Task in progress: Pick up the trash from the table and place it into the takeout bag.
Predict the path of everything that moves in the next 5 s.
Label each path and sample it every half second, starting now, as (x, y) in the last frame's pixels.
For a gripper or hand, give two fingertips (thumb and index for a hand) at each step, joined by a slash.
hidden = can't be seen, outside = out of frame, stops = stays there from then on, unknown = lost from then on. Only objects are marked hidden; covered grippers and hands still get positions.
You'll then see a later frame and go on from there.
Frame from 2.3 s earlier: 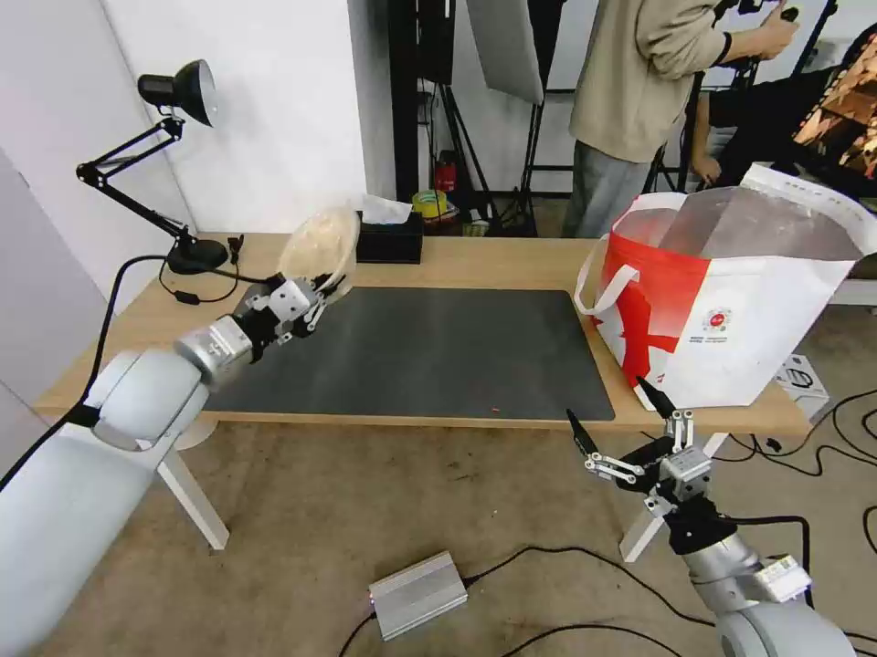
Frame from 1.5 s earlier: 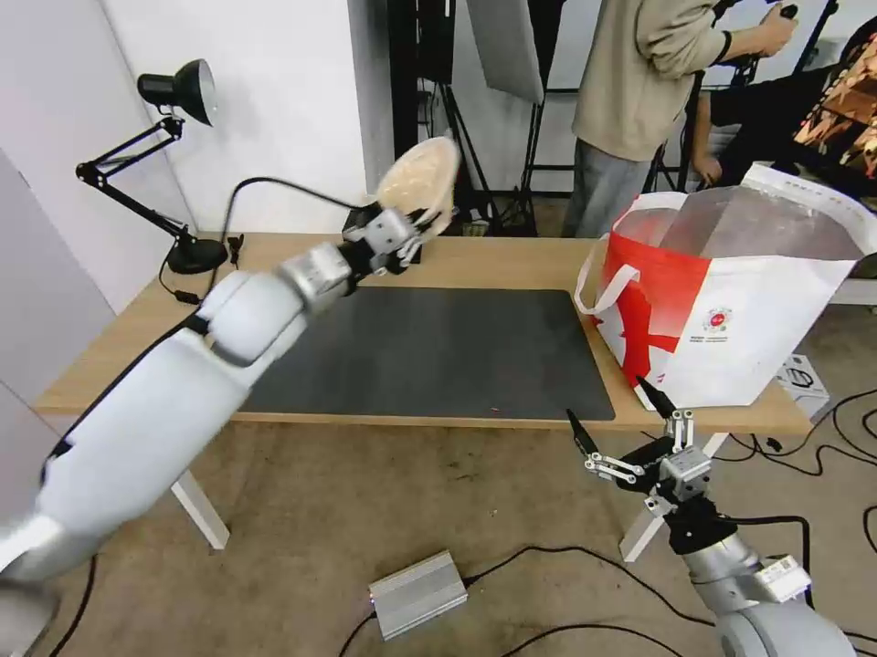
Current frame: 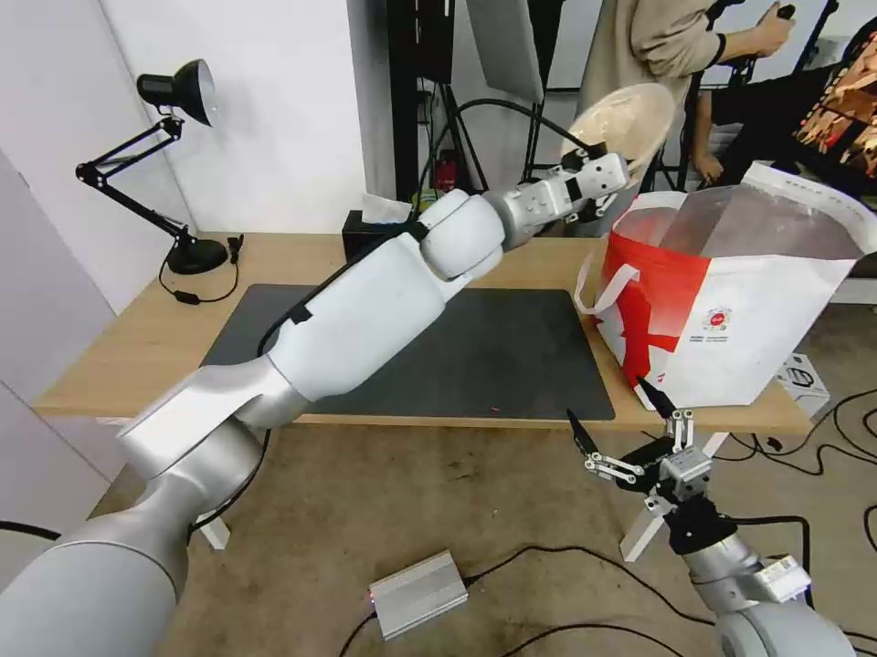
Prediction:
beige disposable bowl: (619, 137) (641, 148) (663, 160) (663, 179) (657, 193) (657, 194) (659, 191) (659, 196) (671, 216) (661, 263) (659, 276)
robot's left gripper: (637, 165)/(638, 165) (681, 170)/(681, 170) (681, 192)/(681, 193) (663, 218)/(663, 219) (658, 230)/(658, 231) (658, 234)/(657, 234) (658, 230)/(657, 231) (655, 234)/(654, 236) (657, 220)/(647, 243) (662, 207)/(636, 259) (662, 198)/(634, 259)

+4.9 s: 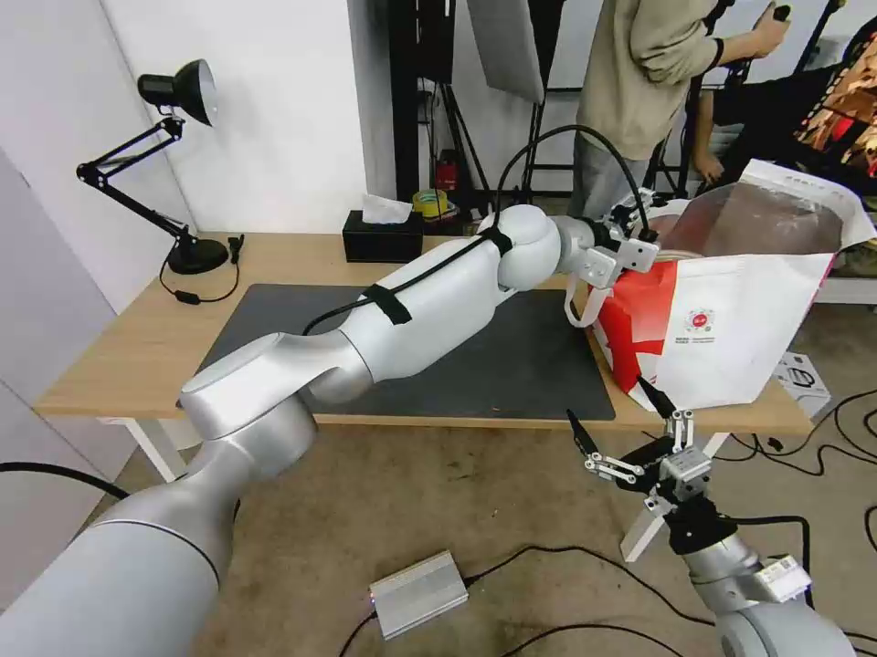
human hand on the left: (721, 167)/(714, 181) (721, 167)/(714, 181) (721, 167)/(714, 181) (722, 167)/(715, 181) (721, 167)/(714, 181) (756, 151)/(759, 162) (794, 138)/(803, 149) (792, 155)/(802, 167) stops
robot's left gripper: (662, 201)/(633, 262) (665, 168)/(644, 236) (663, 140)/(652, 213) (590, 133)/(621, 194) (531, 137)/(578, 183) (469, 118)/(528, 160) (374, 130)/(442, 170) (279, 188)/(352, 220) (235, 268)/(316, 294) (230, 314)/(316, 335) (223, 339)/(309, 357)

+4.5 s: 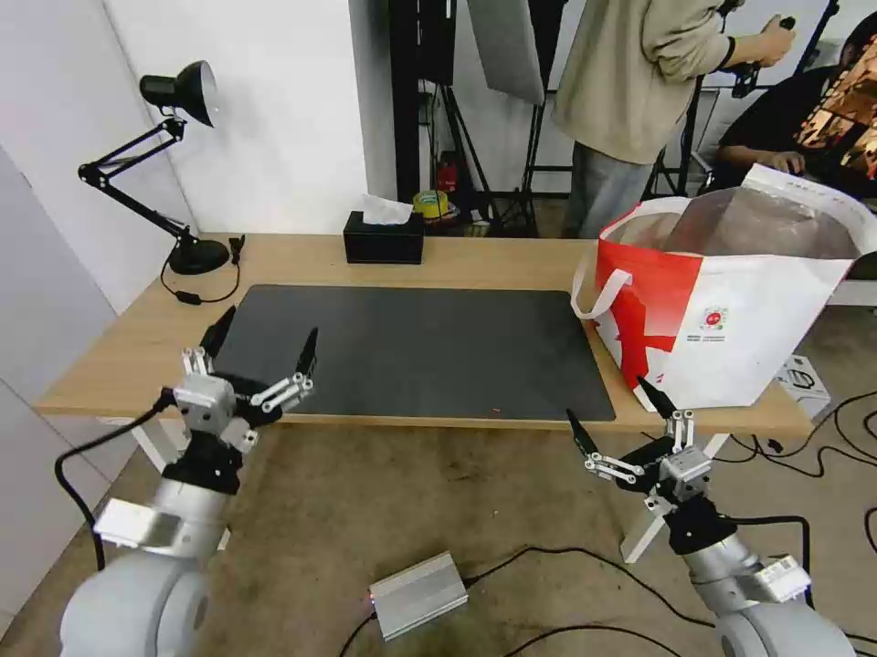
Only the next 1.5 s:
robot's left gripper: (230, 314)/(316, 335) (223, 339)/(309, 357) (229, 356)/(311, 372) (239, 379)/(316, 392)

